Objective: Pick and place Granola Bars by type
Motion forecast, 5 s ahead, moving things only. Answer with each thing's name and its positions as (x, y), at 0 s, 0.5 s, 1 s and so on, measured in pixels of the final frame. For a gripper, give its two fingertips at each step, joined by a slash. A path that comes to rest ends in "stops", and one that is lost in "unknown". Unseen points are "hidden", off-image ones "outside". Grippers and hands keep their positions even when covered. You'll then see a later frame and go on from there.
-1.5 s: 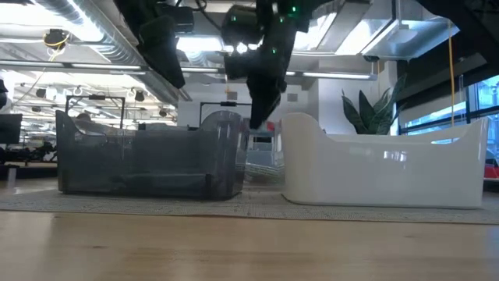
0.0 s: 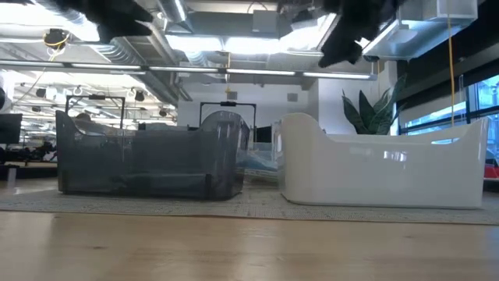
robot's left gripper: (153, 32)/(153, 20) (143, 52)/(144, 40) (133, 56)/(133, 44) (126, 62)/(127, 50) (130, 83)/(132, 72) (129, 87)/(132, 77) (131, 84)/(134, 74) (134, 90)/(137, 81) stops
robot's right gripper: (322, 53)/(320, 66) (347, 50)/(341, 68) (369, 46)/(360, 65) (379, 45)/(370, 63) (383, 43)/(373, 60) (388, 46)/(379, 63) (385, 57)/(381, 72) (384, 60)/(380, 75) stops

